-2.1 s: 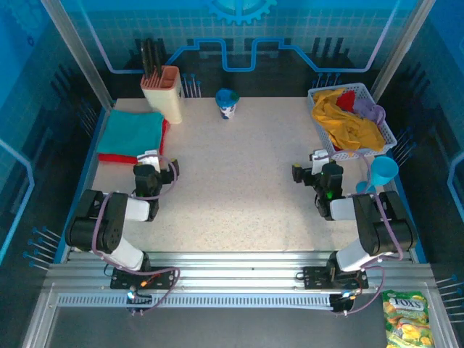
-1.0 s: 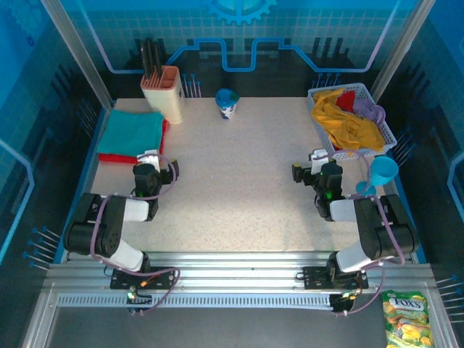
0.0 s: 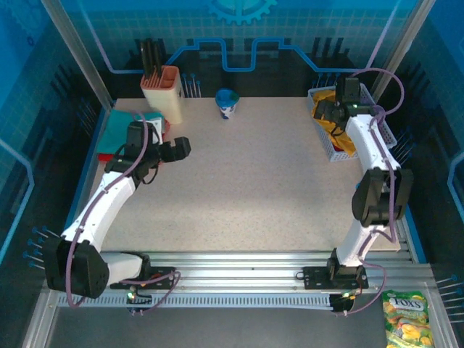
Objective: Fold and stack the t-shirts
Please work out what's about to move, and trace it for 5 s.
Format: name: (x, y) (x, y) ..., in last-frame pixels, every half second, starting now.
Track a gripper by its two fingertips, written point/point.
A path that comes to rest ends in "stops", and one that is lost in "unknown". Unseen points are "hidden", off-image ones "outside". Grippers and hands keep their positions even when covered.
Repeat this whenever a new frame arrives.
yellow printed t-shirt: (345, 125) (343, 123) (341, 121) (326, 123) (280, 153) (270, 180) (266, 178) (264, 169) (262, 160) (221, 164) (199, 169)
robot's left gripper: (161, 148)/(186, 144) (174, 150)/(199, 150) (176, 150)/(201, 151) (175, 150)/(200, 150) (177, 153)/(195, 151) (199, 177)/(217, 177) (219, 190)/(238, 191) (233, 188)/(237, 189) (216, 156)/(217, 156) (181, 121)/(182, 121) (183, 128)/(183, 128)
robot's right gripper: (323, 113)/(348, 120) (330, 122)/(350, 131) (338, 125)/(338, 125) (316, 87)/(317, 87) (277, 126)/(278, 126) (280, 159)/(303, 162) (286, 179)/(307, 184) (293, 175)/(295, 176) (313, 141)/(315, 141) (295, 135)/(318, 136) (239, 184)/(259, 181)

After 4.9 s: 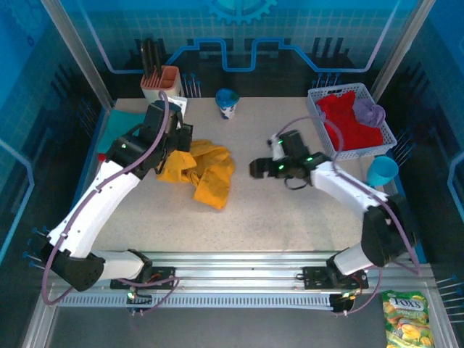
yellow printed t-shirt: (199, 169) (199, 169) (204, 162) (224, 145) (224, 142) (237, 161) (245, 171) stops
robot's left gripper: (182, 128)/(182, 128) (184, 125)/(184, 125) (184, 118)/(184, 118) (176, 95)/(176, 95) (173, 64)/(173, 64) (195, 96)/(196, 96) (190, 173)/(190, 173) (183, 186)/(183, 186) (180, 192)/(180, 192) (176, 193)/(177, 193) (175, 186)/(175, 186)
robot's right gripper: (253, 170)/(274, 169) (203, 195)/(224, 187) (226, 189)/(227, 189) (279, 138)/(280, 138) (302, 124)/(303, 124) (311, 158)/(316, 160) (301, 173)/(323, 180) (273, 141)/(288, 144) (254, 148)/(266, 148) (259, 145)/(260, 145) (290, 139)/(290, 139)

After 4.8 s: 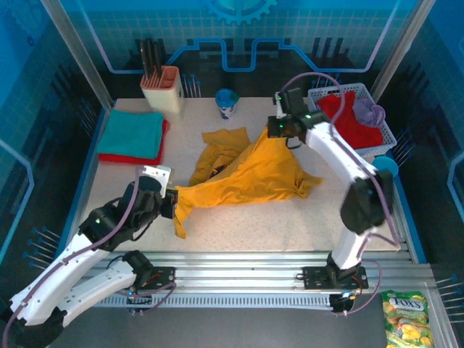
yellow printed t-shirt: (246, 173) (246, 171) (249, 149) (241, 101) (245, 103) (249, 143) (247, 165) (245, 173) stops
robot's left gripper: (175, 191)/(175, 191) (172, 168)/(172, 169) (172, 78)/(172, 78) (172, 11)/(173, 11) (193, 20)/(194, 20) (189, 159)/(190, 159) (197, 198)/(197, 198) (180, 193)/(204, 203) (173, 215)/(184, 209) (185, 213)/(190, 208) (186, 213)/(186, 213)
robot's right gripper: (273, 129)/(274, 129) (316, 154)/(317, 154) (318, 91)/(319, 92) (315, 37)/(316, 37) (345, 58)/(345, 58) (319, 175)/(320, 175) (323, 204)/(324, 204) (316, 202)/(341, 215) (307, 199)/(328, 210) (307, 204)/(327, 215) (309, 203)/(329, 214)

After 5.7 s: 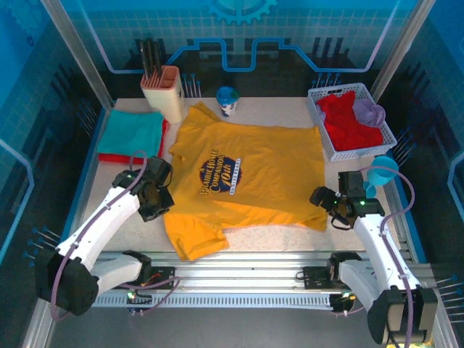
robot's left gripper: (162, 211)/(162, 211) (148, 213)/(169, 207) (181, 141)/(199, 139) (184, 120)/(200, 118) (175, 128)/(189, 125) (177, 134)/(188, 131) (182, 135)/(182, 135) (178, 136)/(178, 136) (170, 148)/(179, 145) (171, 120)/(187, 115) (173, 131)/(188, 127)
robot's right gripper: (316, 198)/(336, 211) (315, 195)/(336, 207) (305, 152)/(327, 158) (297, 131)/(316, 133) (296, 127)/(312, 129) (292, 134)/(306, 136) (297, 135)/(298, 135) (297, 129)/(297, 129) (291, 121)/(308, 123) (292, 131)/(308, 134) (294, 132)/(304, 135)

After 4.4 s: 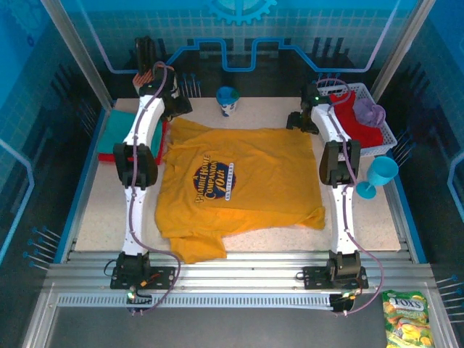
yellow printed t-shirt: (235, 182) (235, 182) (235, 182) (237, 177) (239, 173) (239, 186) (239, 189) stops
robot's left gripper: (170, 117)/(186, 112) (173, 130)/(188, 126) (178, 131)/(180, 130) (178, 120)/(179, 120) (178, 108)/(178, 108) (178, 143)/(178, 143) (167, 170)/(185, 168) (162, 152)/(180, 148) (158, 168)/(174, 163) (157, 165)/(173, 160) (157, 170)/(170, 164)
robot's right gripper: (291, 128)/(308, 132) (294, 132)/(305, 134) (297, 134)/(298, 134) (301, 124)/(302, 124) (309, 116)/(309, 116) (315, 136)/(315, 136) (308, 161)/(326, 166) (306, 150)/(320, 154) (310, 157)/(320, 160) (312, 159)/(317, 160) (317, 156)/(317, 156)

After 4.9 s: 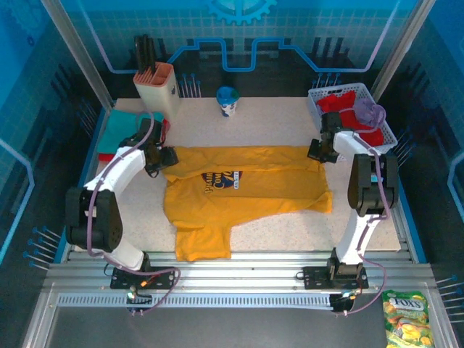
robot's left gripper: (158, 167)/(172, 161) (161, 178)/(172, 172) (168, 169)/(169, 168) (179, 170)/(180, 170) (170, 183)/(189, 181) (165, 133)/(184, 127) (158, 114)/(175, 109) (182, 159)/(195, 155) (191, 155)/(201, 153) (190, 157)/(199, 156) (192, 158)/(199, 157)

